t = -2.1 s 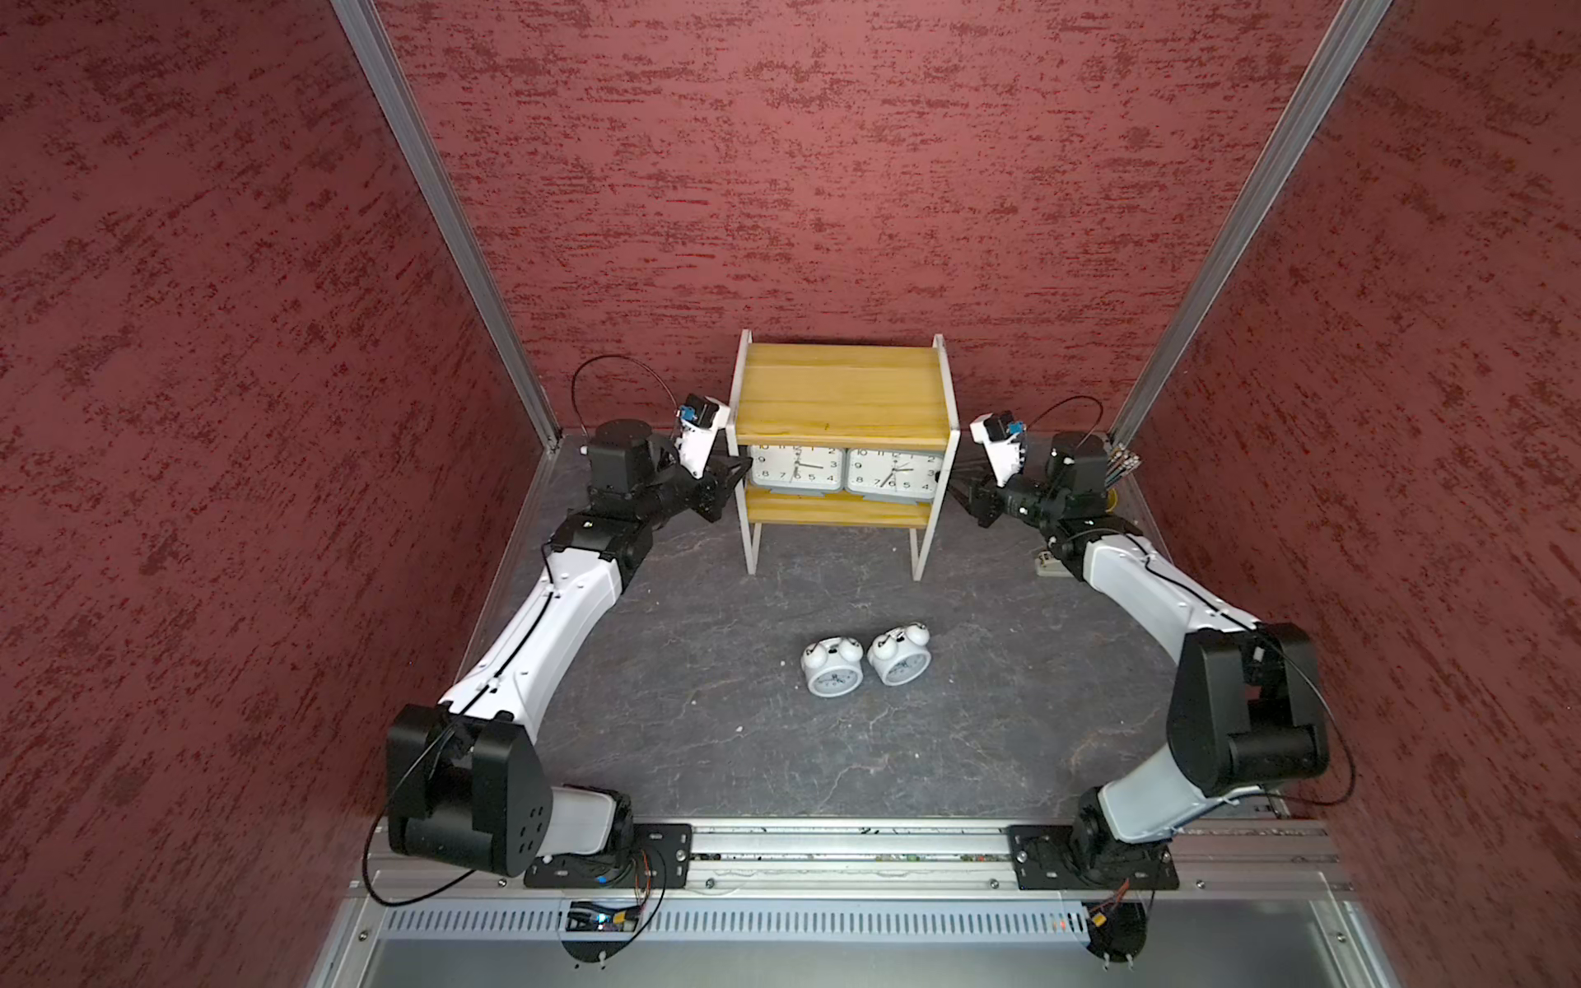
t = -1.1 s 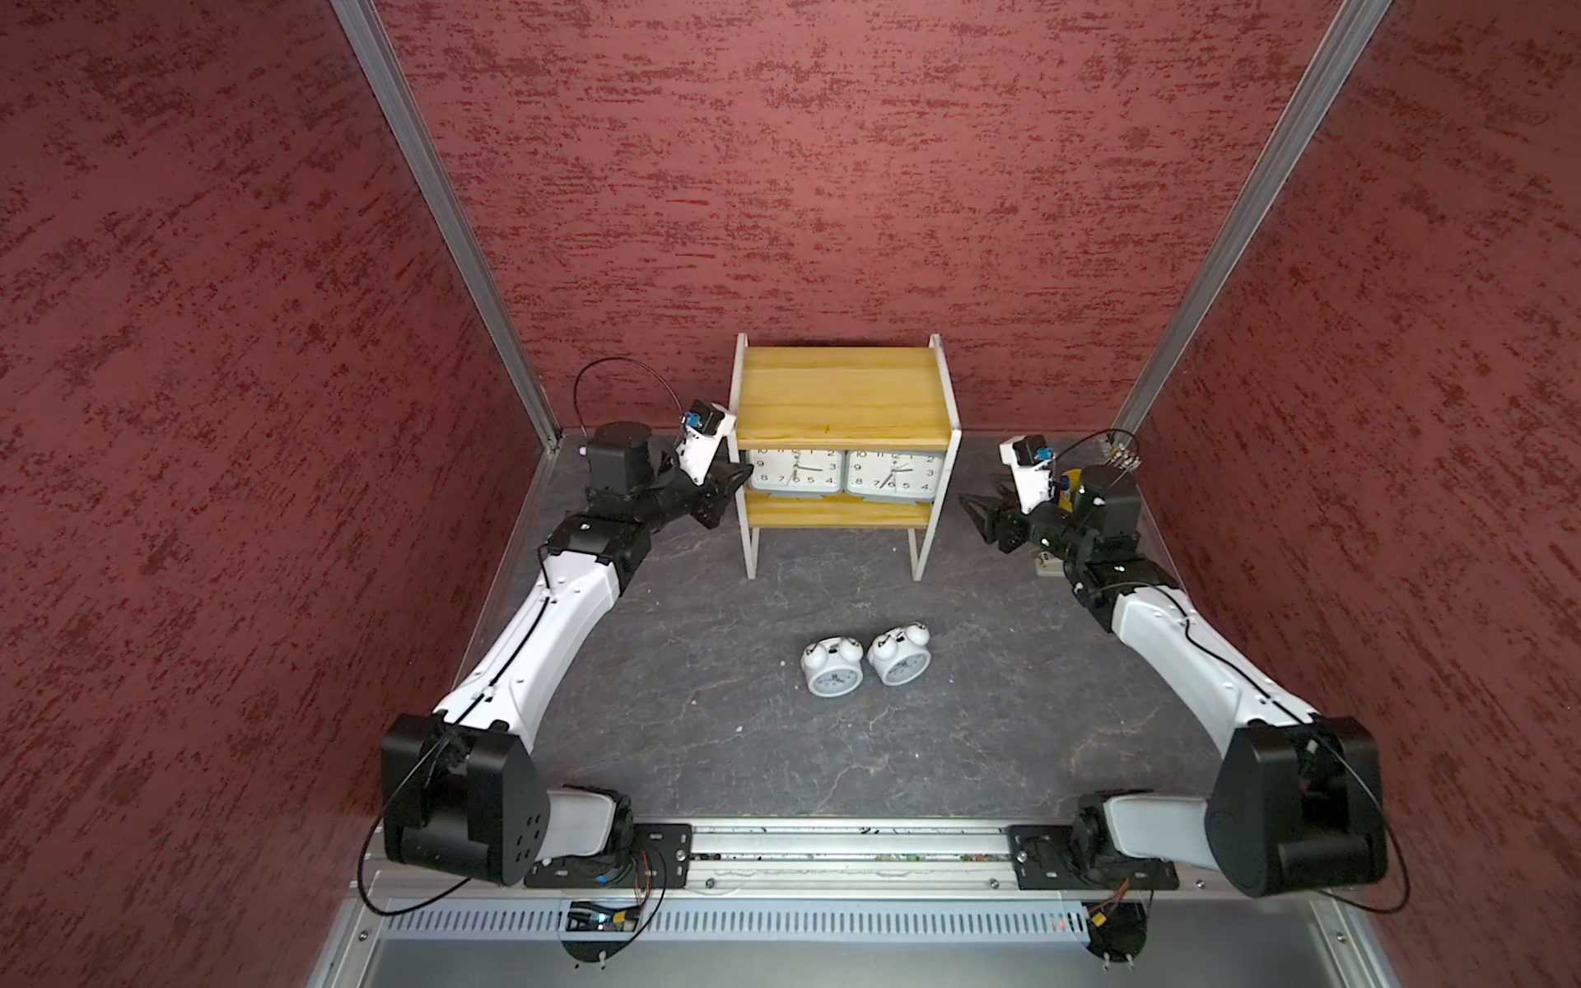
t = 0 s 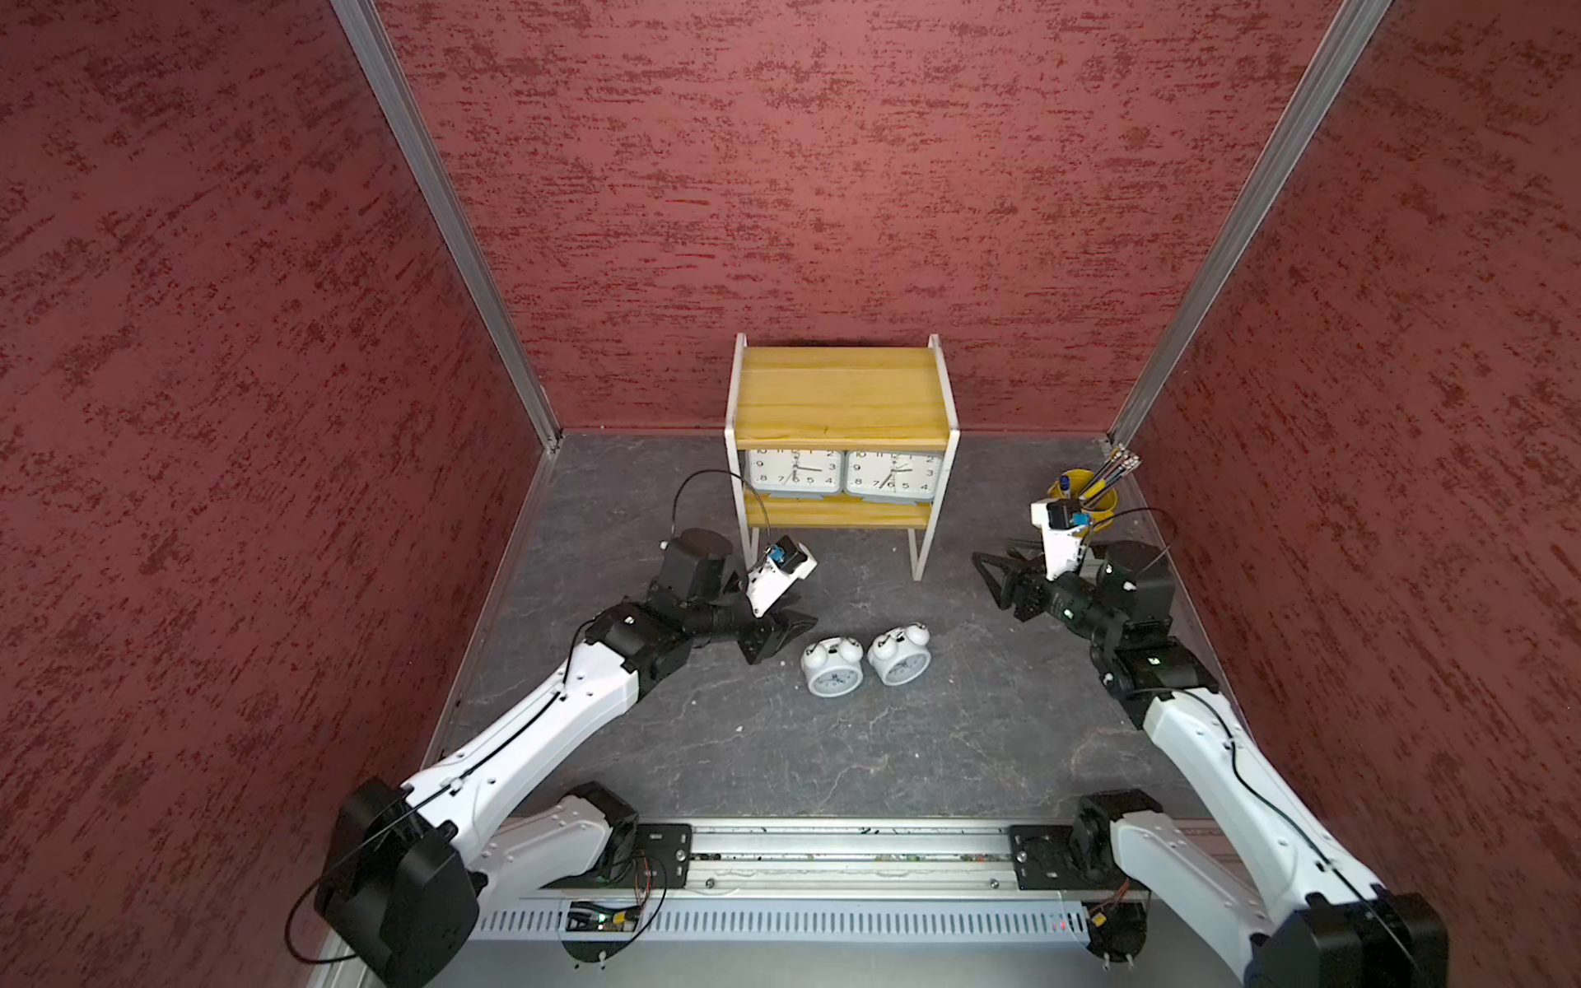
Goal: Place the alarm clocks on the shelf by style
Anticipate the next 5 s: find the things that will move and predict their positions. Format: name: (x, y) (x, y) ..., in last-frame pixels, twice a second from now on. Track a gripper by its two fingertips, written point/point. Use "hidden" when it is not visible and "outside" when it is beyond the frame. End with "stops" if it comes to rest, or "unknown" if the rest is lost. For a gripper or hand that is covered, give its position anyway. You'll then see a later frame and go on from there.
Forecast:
white twin-bell alarm clock: (833, 667) (833, 667) (833, 667) (835, 665) (830, 632) stops
robot's left gripper: (800, 599)/(815, 623) (820, 630)/(830, 652) (821, 640)/(826, 652) (823, 645)/(824, 647) (822, 608)/(822, 610) (822, 609)/(822, 611) (821, 611)/(822, 612) (821, 608)/(821, 609) (794, 571)/(816, 627) (812, 595)/(824, 653) (822, 617)/(825, 645)
robot's right gripper: (972, 557)/(1002, 545) (973, 557)/(1003, 545) (972, 559)/(1003, 547) (966, 564)/(994, 551) (897, 592)/(909, 564) (851, 609)/(855, 580) (839, 621)/(841, 601) (838, 612)/(838, 611) (850, 596)/(850, 595) stops

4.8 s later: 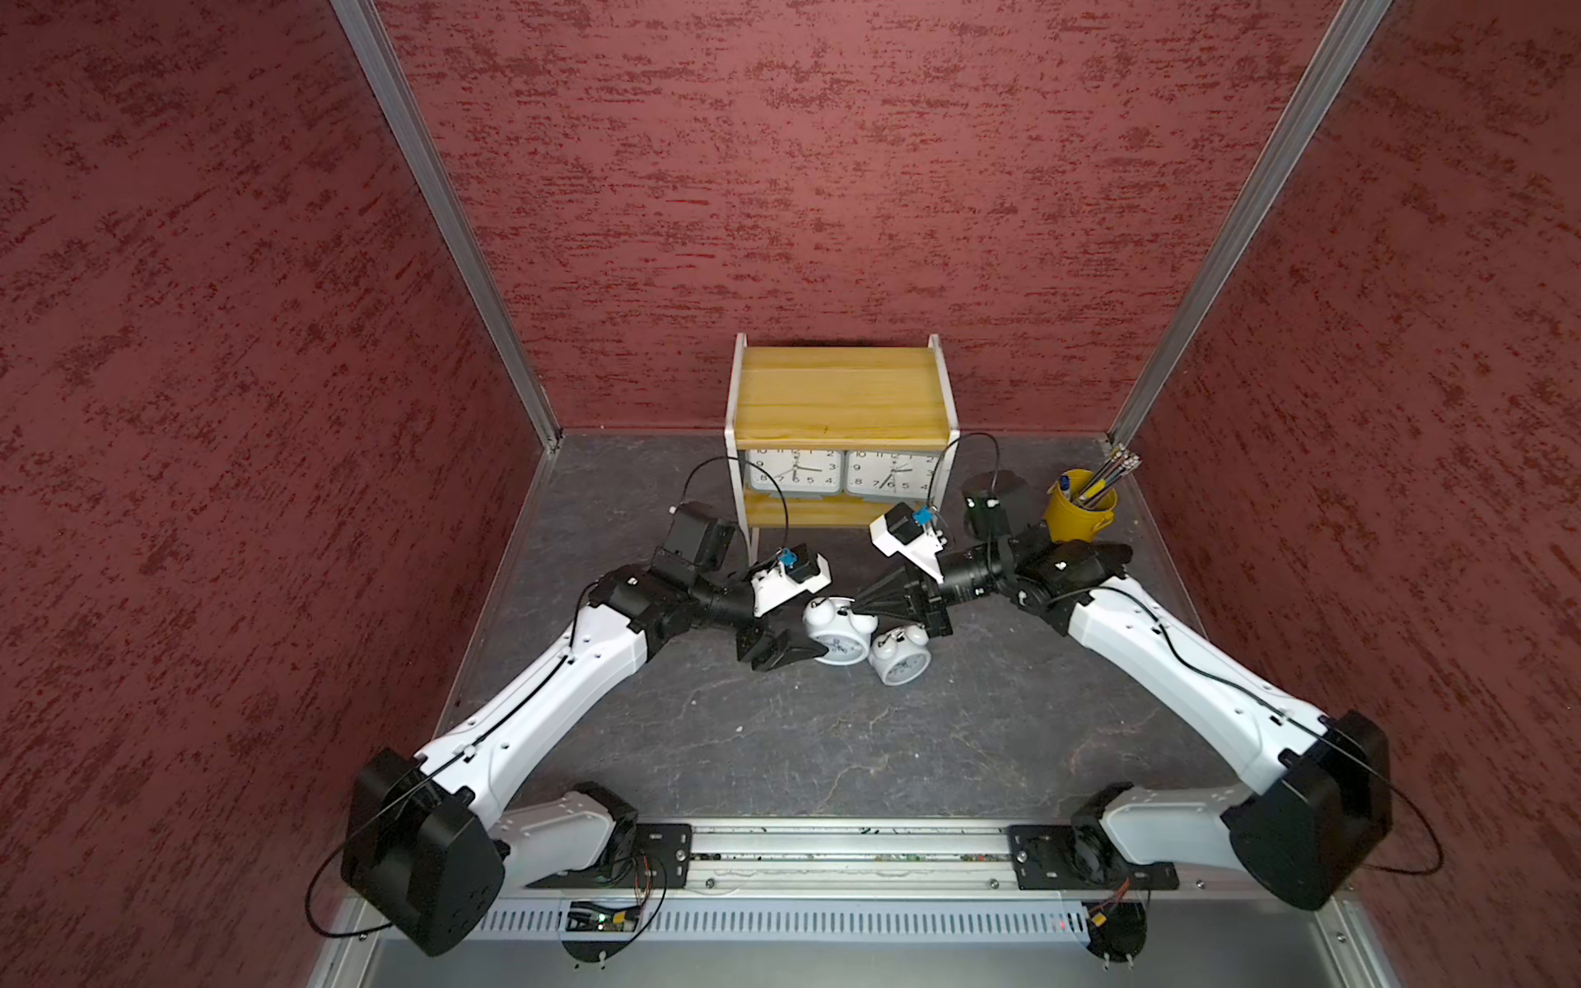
white twin-bell alarm clock: (840, 632) (840, 632) (831, 568) (820, 477) (802, 402) (795, 389) (793, 385) stops
robot's left gripper: (818, 604)/(825, 651) (822, 616)/(826, 645) (809, 569)/(821, 597) (799, 465)/(818, 490) (773, 400)/(794, 420) (770, 385)/(790, 403) (765, 387)/(785, 403) (761, 374)/(793, 401) (746, 375)/(792, 410) (739, 374)/(778, 404) (732, 373)/(768, 399)
robot's right gripper: (853, 605)/(853, 604) (852, 608)/(851, 580) (912, 538)/(942, 516) (931, 499)/(970, 488) (928, 477)/(956, 469) (932, 474)/(942, 471) stops

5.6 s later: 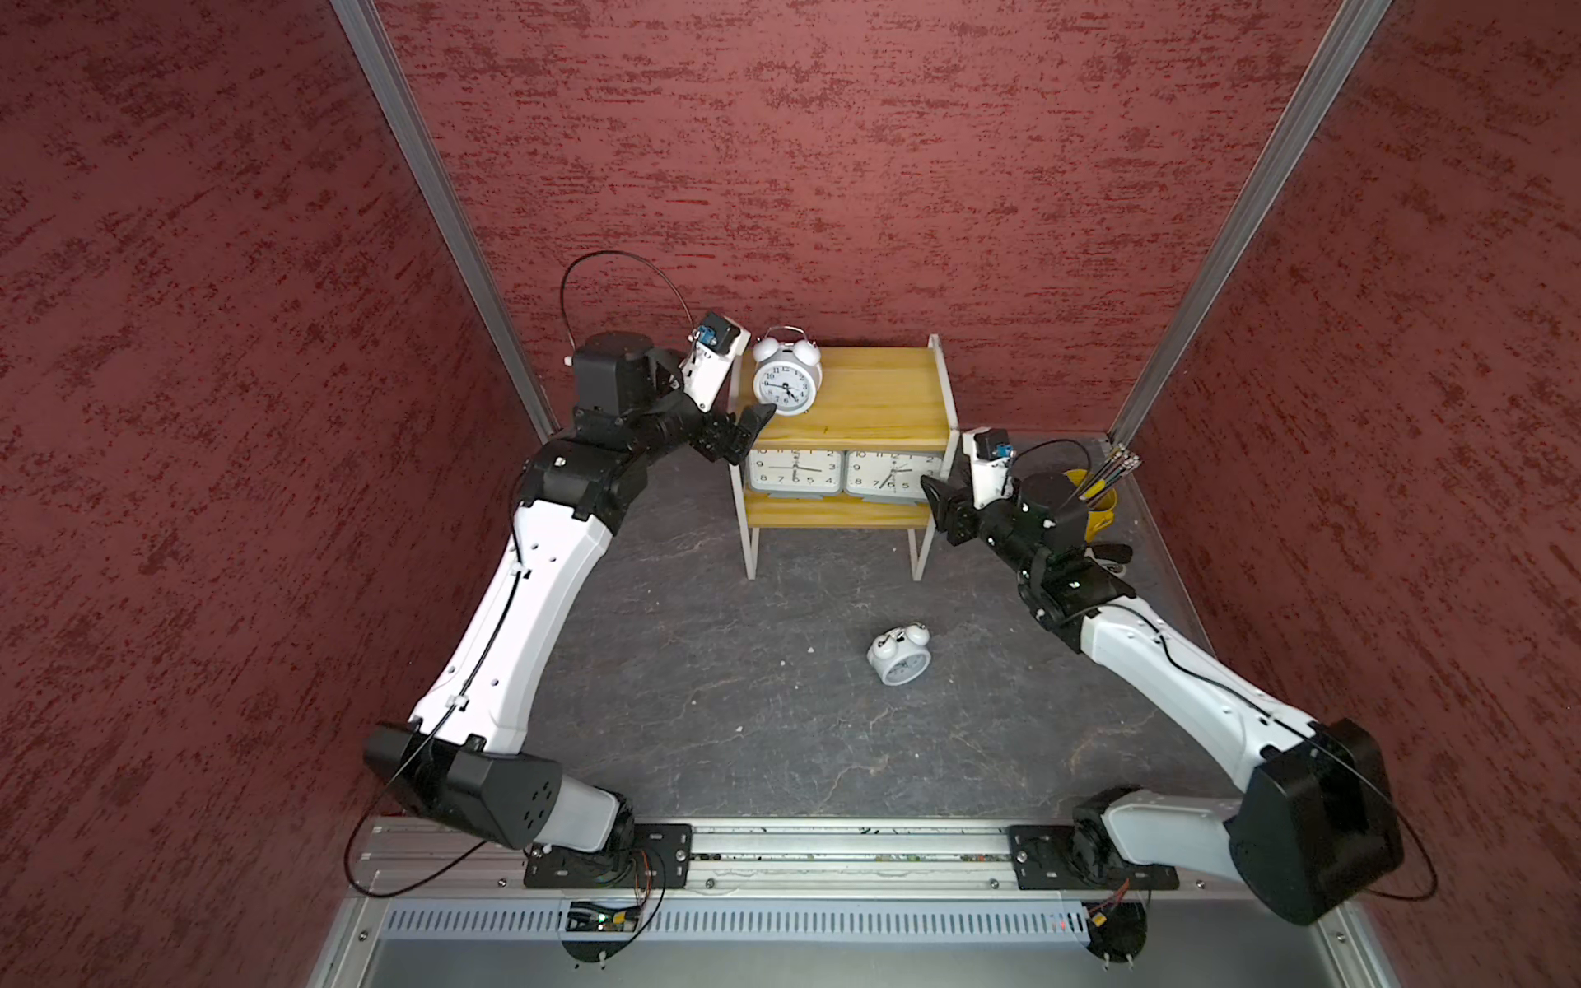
white twin-bell alarm clock: (899, 655) (899, 655) (899, 655) (899, 655) (899, 655) (892, 650) (877, 617) (868, 626) (860, 635) (847, 613) (837, 588)
robot's left gripper: (719, 367)/(772, 408) (725, 486)/(776, 526) (746, 543)/(788, 586) (746, 540)/(789, 584) (746, 543)/(789, 587) (747, 544)/(790, 588) (819, 573)/(840, 625) (861, 586)/(864, 610) (865, 601)/(865, 608) (849, 586)/(850, 588) (830, 555)/(831, 557)
robot's right gripper: (926, 478)/(960, 466) (939, 538)/(973, 519) (916, 615)/(938, 591) (906, 629)/(918, 608) (904, 632)/(911, 617) (908, 633)/(908, 632) (895, 608)/(896, 607) (881, 613)/(882, 612) (877, 614)/(878, 613) (874, 617)/(884, 579) (869, 610)/(882, 568)

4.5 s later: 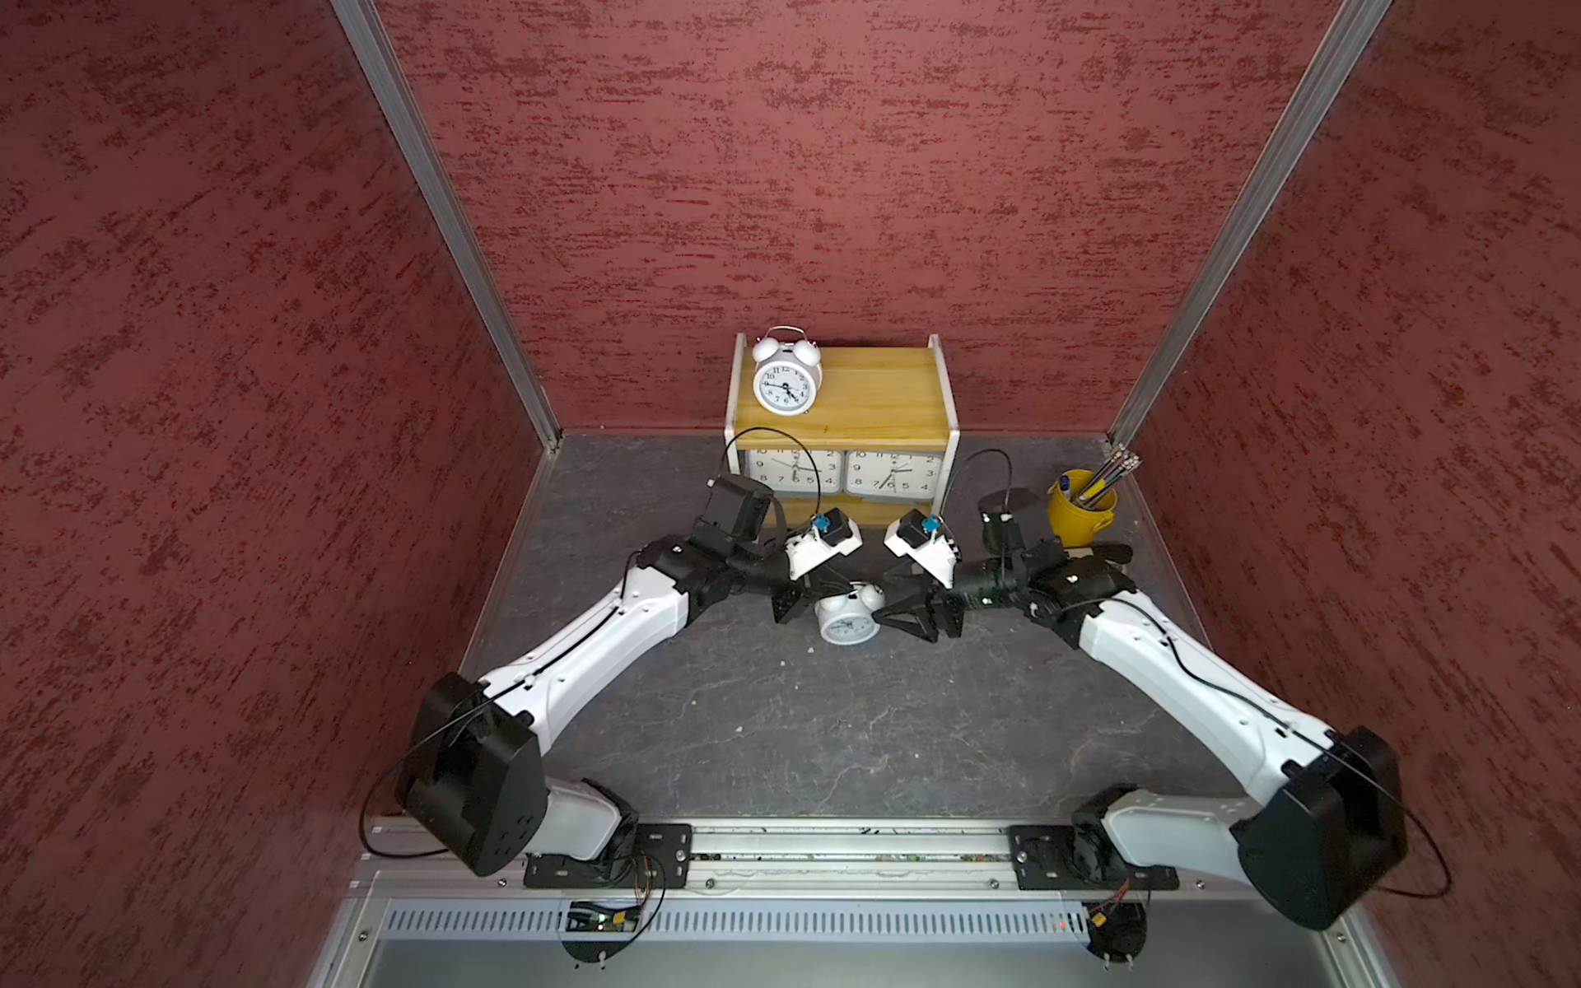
white twin-bell alarm clock: (847, 613) (837, 588) (839, 596) (842, 596) (862, 556) (887, 464) (892, 388) (880, 379) stops
robot's left gripper: (849, 586)/(850, 588) (830, 555)/(831, 557) (834, 564)/(834, 565) (831, 543)/(837, 564) (750, 489)/(781, 521) (709, 470)/(747, 490) (725, 463)/(748, 475) (737, 469)/(745, 474) stops
robot's right gripper: (874, 617)/(884, 579) (869, 610)/(882, 568) (865, 618)/(867, 578) (864, 608)/(865, 584) (881, 576)/(886, 553) (909, 482)/(920, 458) (911, 405)/(926, 387) (899, 392)/(913, 376) (894, 394)/(908, 379) stops

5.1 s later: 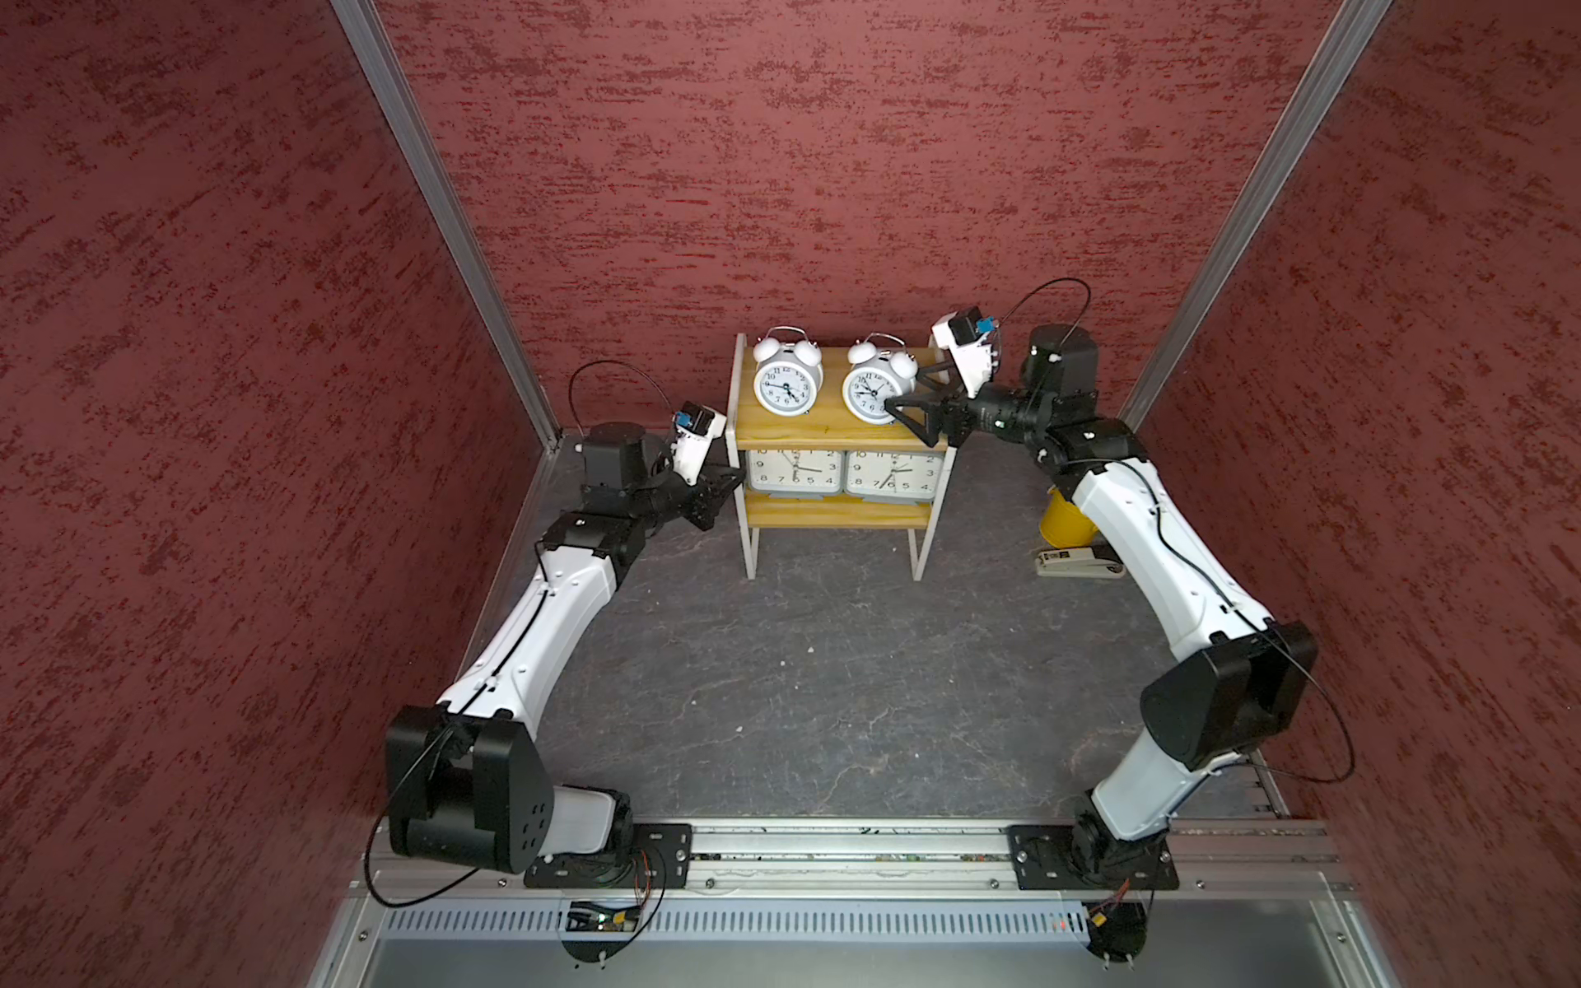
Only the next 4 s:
robot's left gripper: (738, 470)/(745, 474) (738, 470)/(745, 474) (738, 470)/(745, 474) (737, 469)/(748, 476) (719, 459)/(764, 489) (668, 491)/(727, 508) (614, 532)/(674, 533) (613, 547)/(669, 546) (624, 543)/(678, 545)
robot's right gripper: (892, 401)/(920, 374) (901, 398)/(935, 370) (905, 396)/(941, 370) (907, 396)/(945, 369) (931, 412)/(977, 384) (978, 467)/(1036, 461) (996, 529)/(1054, 532) (1023, 529)/(1082, 537) (1006, 563)/(1063, 566)

